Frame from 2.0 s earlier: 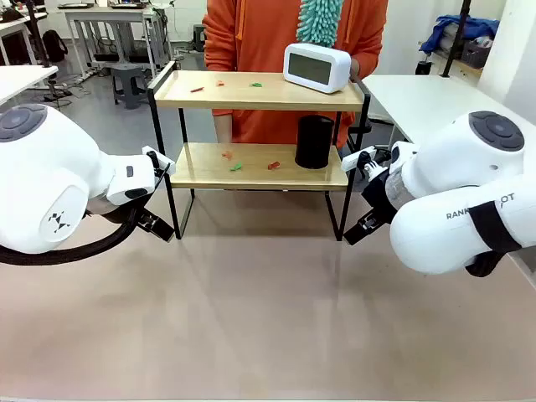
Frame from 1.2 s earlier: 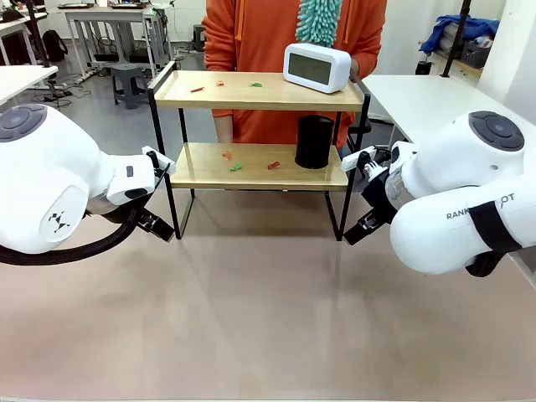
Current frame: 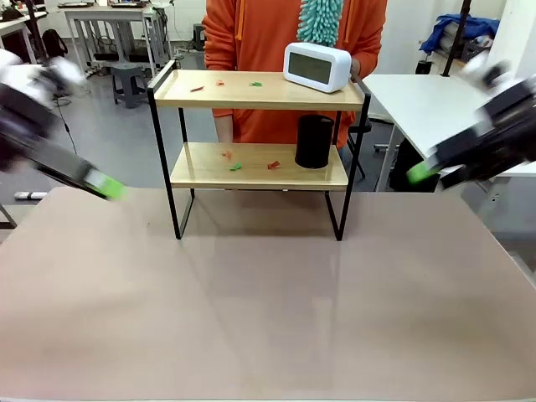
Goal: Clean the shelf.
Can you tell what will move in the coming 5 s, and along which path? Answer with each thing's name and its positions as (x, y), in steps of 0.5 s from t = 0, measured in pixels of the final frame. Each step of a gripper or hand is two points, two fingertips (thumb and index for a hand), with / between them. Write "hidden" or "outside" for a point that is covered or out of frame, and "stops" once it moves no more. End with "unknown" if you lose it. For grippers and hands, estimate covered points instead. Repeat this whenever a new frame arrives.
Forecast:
turquoise duster: (321, 15) (322, 15) (352, 15) (403, 44) (416, 95) (419, 91) (418, 90) (416, 90) (416, 91) (416, 92) (417, 95)
hand on the right: (328, 57)/(318, 64) (329, 57)/(319, 64) (338, 51)/(329, 56) (363, 66)/(355, 74) (379, 90)/(368, 106) (380, 89)/(370, 106) (380, 89)/(370, 106) (379, 89)/(369, 106) (379, 89)/(369, 106) (379, 90)/(369, 106) (367, 97)/(360, 111)
robot's left gripper: (139, 212)/(131, 207) outside outside outside stops
robot's right gripper: (429, 195)/(401, 187) outside outside outside outside (508, 98)/(516, 44) (449, 115)/(451, 68) (426, 117)/(428, 68) (422, 98)/(423, 86) (422, 97)/(422, 93) (422, 101)/(422, 94)

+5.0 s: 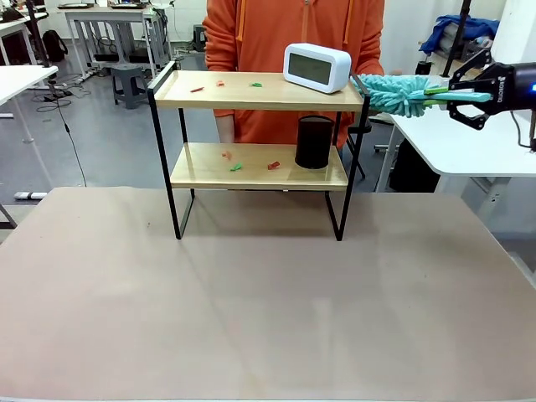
turquoise duster: (417, 95) (455, 91) (511, 117) (516, 154) (519, 144) (518, 143) (516, 144) (487, 200) (436, 199) (423, 176) (387, 165)
black cylindrical cup: (314, 142) (314, 142) (314, 142) (314, 141) (314, 141) (291, 95) (265, 33) (270, 29) (290, 18) (323, 13) (329, 10)
hand on the right: (367, 97)/(360, 111) outside outside outside (295, 131)/(330, 141) (280, 87)/(303, 90) (256, 28)/(272, 26) (261, 24)/(278, 20) (282, 11)/(298, 8) (316, 6)/(331, 2) (322, 4)/(336, 1)
robot's right gripper: (422, 101)/(422, 94) (464, 105)/(463, 98) outside outside outside outside outside outside (491, 218)/(489, 218) (476, 200)/(471, 199) (379, 192)/(374, 191)

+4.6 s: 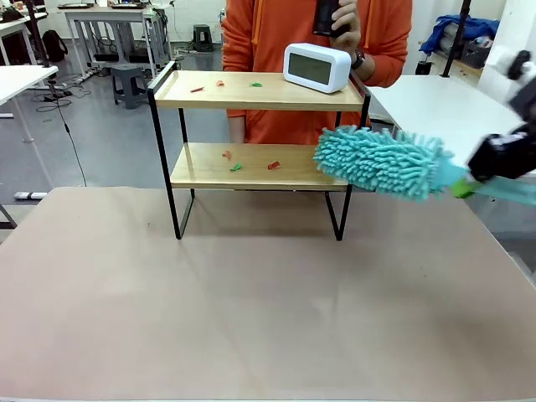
turquoise duster: (423, 171) (378, 163) (338, 157) (316, 161) (288, 169) (269, 186) (278, 204) (313, 202) (418, 134) (502, 118) (517, 154)
black cylindrical cup: (330, 13) (329, 9) (326, 7) (322, 8) (323, 8) (320, 8) (316, 8) (318, 9) (319, 10) (319, 12) (317, 16)
orange paper scrap: (226, 155) (226, 155) (226, 155) (226, 155) (226, 155) (196, 180) (160, 249) (154, 294) stops
green paper scrap: (236, 168) (236, 168) (236, 168) (236, 168) (236, 168) (217, 201) (199, 246) (199, 259) stops
red paper scrap: (273, 165) (273, 165) (273, 165) (268, 167) (255, 173) (239, 208) (229, 241) stops
hand on the right: (323, 5)/(338, 2) (321, 4)/(336, 1) (318, 3)/(333, 0) (314, 3)/(328, 0) (315, 3)/(329, 1) (311, 4)/(325, 1) (308, 4)/(322, 1) (309, 4)/(324, 1) (310, 5)/(326, 1) (311, 5)/(327, 2) (308, 10)/(325, 7)
robot's right gripper: (459, 194)/(454, 193) (369, 187)/(364, 186) (360, 182)/(354, 181) (328, 188)/(323, 187) (304, 199)/(299, 197) (281, 208)/(277, 207) (317, 228)/(314, 228) (353, 231)/(353, 231) (472, 179)/(473, 176) outside (522, 204)/(518, 199)

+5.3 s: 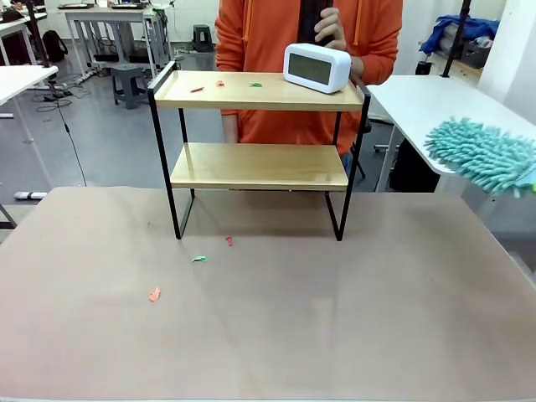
turquoise duster: (507, 168) (507, 162) (508, 161) (508, 161) (493, 119) (474, 67) (434, 44) (379, 57) (347, 64) (303, 75) (285, 81)
black cylindrical cup: (314, 21) (304, 107) (304, 137) stops
white digital clock: (317, 68) (317, 68) (317, 68) (317, 68) (303, 47) (286, 21) (273, 9) (267, 11) (268, 5) (276, 4) (290, 4)
thin red paper scrap: (197, 90) (197, 90) (197, 90) (197, 90) (197, 90) (197, 90) (197, 90) (197, 90) (197, 90) (195, 90) (187, 111)
small orange paper scrap: (219, 83) (219, 83) (219, 83) (219, 83) (219, 83) (219, 83) (219, 83) (219, 83) (219, 83) (215, 84) (200, 112)
small green paper scrap: (255, 85) (255, 85) (255, 85) (255, 85) (255, 85) (255, 85) (255, 85) (255, 85) (255, 85) (248, 87) (220, 115)
hand on the right: (305, 15)/(321, 13) (294, 97)/(316, 95) (309, 115)/(322, 121) (316, 57)/(296, 38) (302, 29)/(283, 11) (283, 13)/(274, 4) (269, 6)/(266, 3) (264, 8)/(260, 5) (264, 4)/(262, 2) (273, 3)/(270, 1) (287, 3)/(284, 1)
robot's right gripper: outside outside outside outside outside outside (423, 78)/(418, 76) (414, 88)/(410, 86) (372, 82)/(368, 81) (331, 97)/(327, 96) (315, 103)/(312, 102)

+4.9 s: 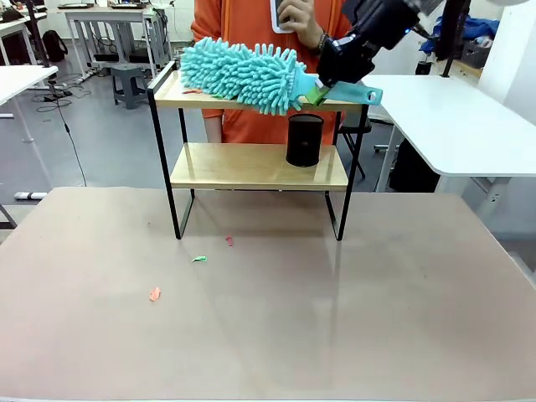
turquoise duster: (280, 80) (308, 82) (351, 87) (457, 107) (516, 150) (512, 187) (518, 169) (521, 157) (477, 46) (462, 80) (377, 154)
white digital clock: (287, 3) (303, 4) (316, 5) (319, 4) (321, 3) (320, 5) (316, 32) (314, 67) (314, 67) hidden (314, 67)
thin red paper scrap: (188, 91) (182, 190) (177, 270) stops
small orange paper scrap: (198, 90) (211, 200) (222, 287) stops
small green paper scrap: (218, 96) (228, 191) (235, 267) stops
hand on the right: (284, 3)/(281, 1) (300, 3)/(296, 1) (313, 4)/(310, 2) (316, 4)/(312, 2) (318, 3)/(315, 2) (320, 3)/(315, 7) (319, 23)/(309, 36) (310, 46)/(300, 51) (330, 62)/(330, 59) (355, 142)/(357, 153) outside
robot's left gripper: outside outside outside outside outside outside outside outside outside outside/(58, 164) (68, 150)/(117, 186)
robot's right gripper: (313, 101)/(309, 100) (365, 116)/(365, 115) (396, 100)/(397, 98) (534, 65)/outside outside outside outside outside outside outside (483, 190)/(490, 186)

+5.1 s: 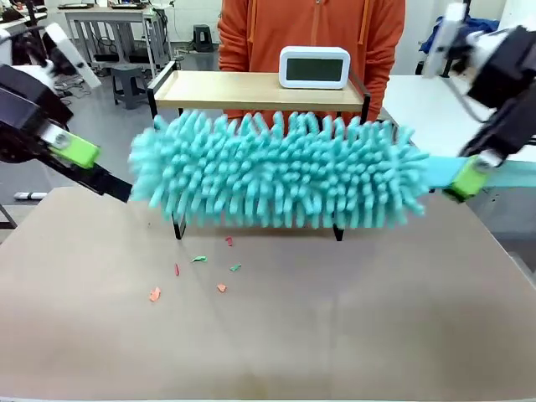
turquoise duster: (352, 172) (334, 208) (335, 217) (340, 214) (345, 211) (347, 212) (349, 215) (342, 229) (298, 203) (236, 128) hidden
robot's left gripper: (90, 161)/(131, 193) (133, 189)/(163, 218) (180, 211)/(206, 238) (208, 234)/(236, 261) (228, 242)/(246, 258) (240, 255)/(246, 260) (242, 256)/(246, 259) (228, 273)/(232, 275) (198, 251)/(203, 254) (156, 199)/(164, 203) outside
robot's right gripper: (457, 196)/(462, 192) (440, 210)/(445, 206) (437, 216)/(441, 211) (443, 210)/(448, 206) (451, 210)/(456, 205) (451, 213)/(456, 208) (442, 213)/(478, 175) (423, 179)/(434, 145) (471, 222)/(482, 181) (466, 223)/(477, 182) (466, 224)/(478, 183)

